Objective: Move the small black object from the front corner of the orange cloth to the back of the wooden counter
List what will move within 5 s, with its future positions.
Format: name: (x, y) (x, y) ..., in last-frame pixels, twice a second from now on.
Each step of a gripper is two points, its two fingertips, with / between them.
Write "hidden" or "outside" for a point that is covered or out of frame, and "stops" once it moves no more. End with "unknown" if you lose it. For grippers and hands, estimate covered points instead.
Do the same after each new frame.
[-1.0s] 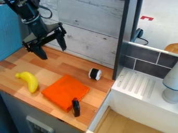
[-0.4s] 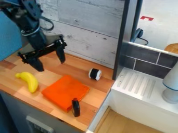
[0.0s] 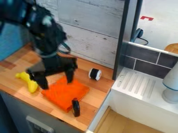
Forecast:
small black bottle with red cap: (76, 107) (76, 107) (76, 107) (76, 106) (76, 101) (78, 65) (70, 54) (63, 54) (60, 54) (59, 53) (59, 53)
black robot gripper: (45, 89)/(70, 82) (59, 107)/(82, 103) (64, 116)/(86, 111) (71, 111)/(87, 109) (74, 106)/(82, 103) (74, 67)/(82, 64) (66, 55)/(74, 52) (61, 55)/(68, 53) (57, 55)/(64, 53) (51, 55)/(63, 49) (51, 52)/(65, 45)

